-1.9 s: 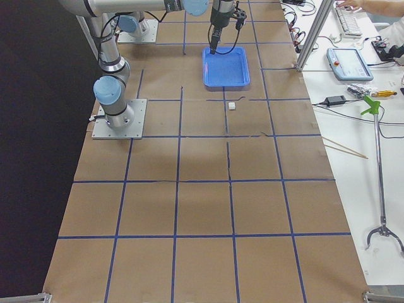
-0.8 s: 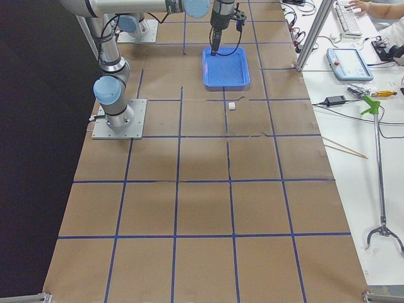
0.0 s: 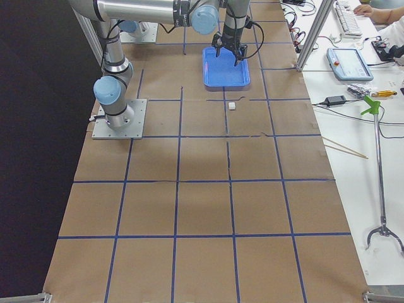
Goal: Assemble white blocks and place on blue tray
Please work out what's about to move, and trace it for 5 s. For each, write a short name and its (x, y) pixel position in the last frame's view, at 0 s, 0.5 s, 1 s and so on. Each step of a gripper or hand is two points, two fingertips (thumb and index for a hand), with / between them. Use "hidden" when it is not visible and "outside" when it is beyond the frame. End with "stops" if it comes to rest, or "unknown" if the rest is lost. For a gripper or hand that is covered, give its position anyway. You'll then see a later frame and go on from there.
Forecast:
white block: hidden hidden (242, 22) (242, 22) (242, 22) (242, 22) (242, 22) (242, 22) (242, 21) (241, 20) (236, 30)
robot's left gripper: (207, 6)/(207, 14) (210, 21)/(208, 29) (219, 19)/(210, 24) (236, 9)/(225, 12) (244, 13)/(232, 13) (244, 20)/(232, 20) (245, 22)/(233, 22) (245, 23)/(234, 23) (244, 23)/(239, 23) (244, 20)/(239, 20) (239, 31)/(233, 30)
robot's right gripper: (219, 58)/(236, 67) (226, 77)/(245, 79) (225, 84)/(243, 84) (222, 94)/(238, 93) (225, 106)/(241, 105) (225, 108)/(240, 107) (225, 106)/(241, 105) (226, 106)/(239, 105) (229, 106)/(237, 106) (230, 106)/(236, 106) (236, 103)/(242, 103)

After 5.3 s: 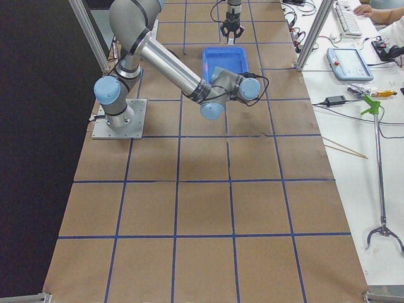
white block: (231, 42) (225, 56) hidden hidden hidden hidden hidden hidden hidden hidden hidden
robot's left gripper: (233, 44)/(228, 43) (225, 59)/(220, 59) (225, 65)/(220, 65) (224, 66)/(219, 67) (227, 64)/(216, 64) (225, 46)/(210, 46) (212, 13)/(197, 13) outside/(198, 3) outside outside outside
robot's right gripper: (238, 99)/(245, 99) (238, 96)/(244, 97) (238, 95)/(244, 95) (237, 93)/(243, 93) (236, 91)/(242, 91) (234, 88)/(240, 88) (230, 79)/(236, 79) (228, 69)/(233, 69) (224, 68)/(230, 68) (223, 69)/(228, 70) (221, 70)/(226, 71)

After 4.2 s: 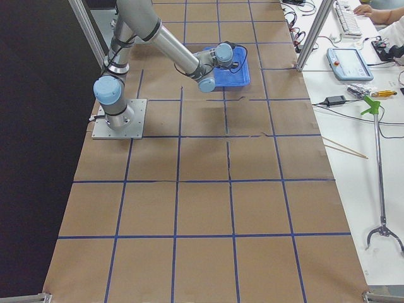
person's hand: (357, 14)/(353, 11) (357, 14)/(353, 11) (357, 14)/(353, 11) (357, 14)/(353, 11) (357, 14)/(353, 11) (357, 14)/(353, 11) (358, 14)/(354, 12) (358, 14)/(354, 12) (361, 16)/(356, 15) (364, 17)/(359, 20) (364, 17)/(359, 20)

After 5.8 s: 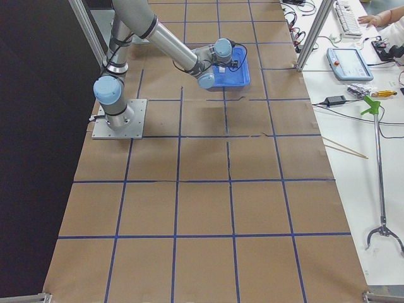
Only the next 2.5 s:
robot's right gripper: (218, 66)/(232, 68) (218, 64)/(232, 69) (217, 63)/(230, 73) (219, 56)/(223, 69) (216, 42)/(213, 54) (214, 43)/(211, 55)

